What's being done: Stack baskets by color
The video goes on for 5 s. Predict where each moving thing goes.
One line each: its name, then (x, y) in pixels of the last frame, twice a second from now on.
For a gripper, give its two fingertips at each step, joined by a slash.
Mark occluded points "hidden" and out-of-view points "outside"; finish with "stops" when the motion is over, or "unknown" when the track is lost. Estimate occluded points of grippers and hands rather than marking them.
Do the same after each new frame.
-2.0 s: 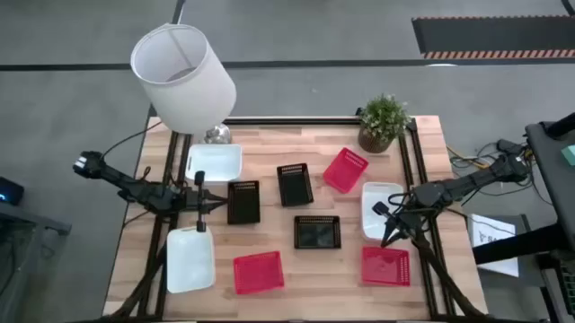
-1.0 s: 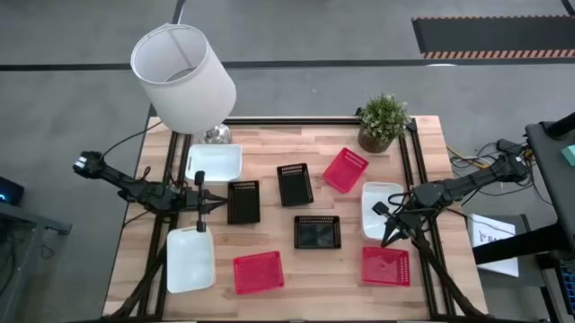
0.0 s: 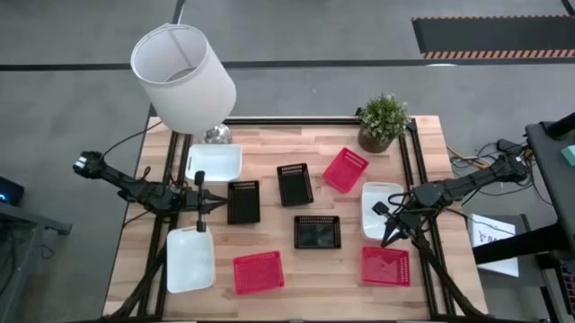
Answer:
robot's left gripper: (230, 202)/(230, 202) (230, 202)/(230, 202) (226, 197)/(226, 197) (224, 186)/(224, 186) (223, 182)/(223, 182) (227, 176)/(227, 176) (242, 182)/(242, 182) (240, 221)/(240, 221) (210, 271)/(210, 271) (208, 262)/(212, 262) (203, 258)/(212, 258)
robot's right gripper: (380, 249)/(380, 249) (380, 249)/(380, 249) (387, 238)/(387, 238) (388, 238)/(388, 238) (382, 225)/(382, 225) (360, 184)/(360, 184) (358, 172)/(358, 172) stops

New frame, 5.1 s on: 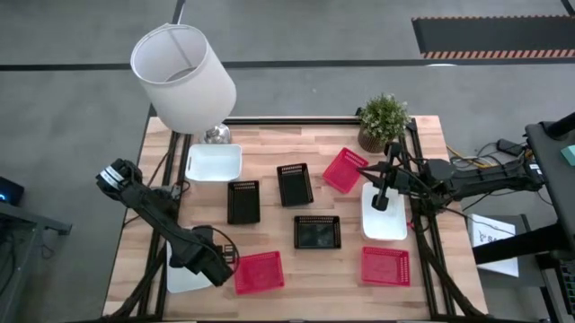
white plastic basket: (190, 259) (189, 259) (184, 259) (187, 248) (215, 215) (224, 179) (211, 160) (210, 154) stops
robot's left gripper: (204, 258)/(213, 258) (206, 258)/(214, 258) (210, 260)/(210, 260) (197, 259)/(197, 259) (231, 237)/(231, 237) (219, 195)/(219, 195) (208, 180)/(208, 180) (207, 174)/(207, 174) stops

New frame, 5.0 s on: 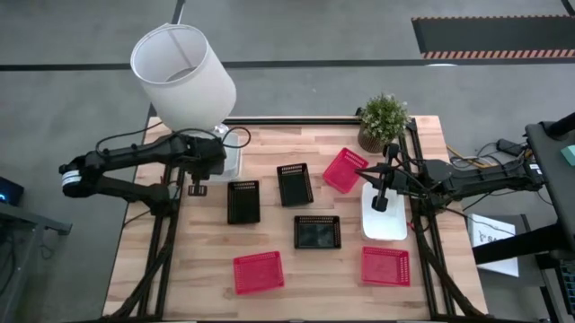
robot's left gripper: (207, 172)/(207, 172) (209, 173)/(209, 173) (209, 168)/(209, 174) (241, 172)/(242, 177) (267, 176)/(267, 180) (264, 180)/(265, 184) (264, 181)/(264, 185) (265, 178)/(265, 183) stops
robot's right gripper: (354, 171)/(354, 171) (354, 171)/(354, 171) (354, 172)/(354, 171) (352, 175)/(352, 175) (360, 152)/(360, 152) (349, 152)/(349, 152) (342, 169)/(342, 169) (341, 187)/(343, 180) (331, 193)/(333, 181) (325, 204)/(330, 194) (330, 197)/(336, 188)

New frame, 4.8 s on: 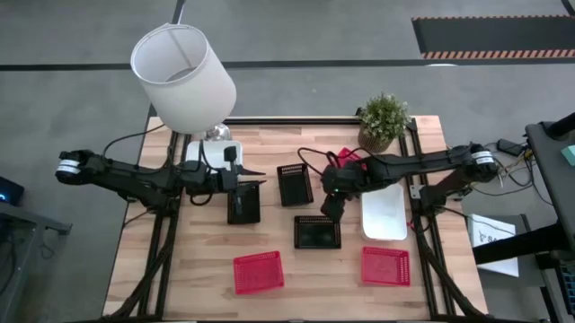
pink plastic basket: (345, 170) (345, 170) (344, 170) (343, 173) (341, 181) (339, 188) (338, 189) (339, 185) (339, 181) (339, 175) (323, 199)
robot's left gripper: (266, 175)/(267, 179) (266, 175)/(267, 179) (266, 175)/(267, 179) (266, 175)/(266, 179) (266, 175)/(266, 179) (268, 175)/(268, 180) (276, 181)/(277, 186) (276, 181)/(276, 185) (276, 180)/(276, 185) (276, 181)/(276, 187) (289, 194)/(287, 206)
robot's right gripper: (326, 200)/(331, 190) (332, 196)/(337, 186) (331, 193)/(335, 183) (329, 186)/(329, 184) (334, 183)/(334, 183) (338, 179)/(338, 179) (335, 206)/(335, 201) (327, 208)/(329, 197) (329, 200)/(329, 196) (336, 191)/(336, 191) (335, 219)/(335, 219)

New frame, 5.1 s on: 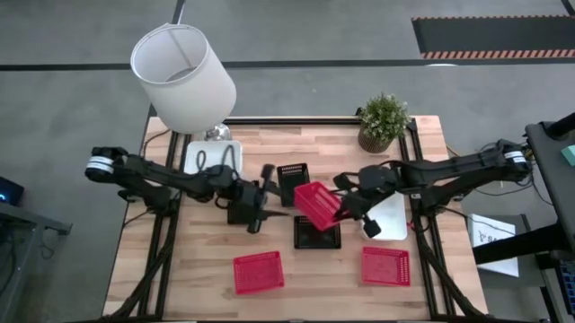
pink plastic basket: (319, 205) (316, 208) (316, 208) (317, 205) (315, 208) (313, 211) (294, 230) (275, 249) (260, 258) (255, 263) (260, 261)
robot's left gripper: (294, 201)/(291, 213) (313, 208)/(309, 218) (310, 211)/(309, 214) (310, 213)/(310, 213) (311, 220)/(311, 220) (309, 224)/(309, 224) (296, 241)/(296, 241) (294, 257)/(294, 257) (271, 269)/(271, 269) (265, 277)/(265, 277) (267, 278)/(267, 278)
robot's right gripper: (332, 221)/(332, 221) (329, 223)/(329, 223) (329, 223)/(329, 223) (333, 222)/(328, 212) (342, 215)/(336, 203) (340, 213)/(335, 201) (348, 204)/(344, 191) (348, 202)/(345, 190) stops

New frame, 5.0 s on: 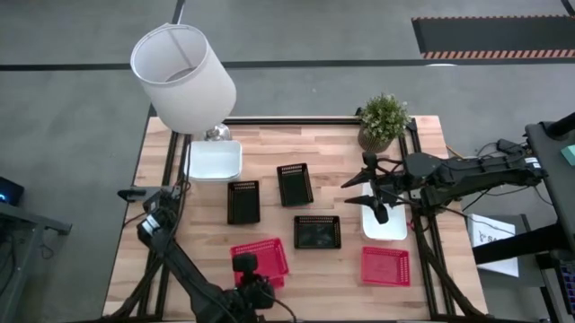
pink plastic basket: (260, 261) (259, 262) (259, 265) (259, 268) (259, 271) stops
robot's left gripper: (267, 278)/(267, 278) (268, 279)/(268, 279) (266, 280)/(266, 280) (266, 286)/(266, 288) (261, 253)/(261, 253) (261, 253)/(261, 253) (269, 229)/(269, 229) (271, 209)/(271, 209) (256, 188)/(256, 188) (249, 185)/(249, 185) (244, 184)/(244, 184)
robot's right gripper: (345, 200)/(342, 188) (344, 201)/(341, 188) (344, 200)/(341, 188) (344, 200)/(341, 188) (344, 201)/(341, 188) (344, 201)/(341, 188) (340, 203)/(337, 191) (320, 194)/(320, 186) (313, 192)/(317, 184) (284, 192)/(290, 184) (275, 187)/(282, 181)

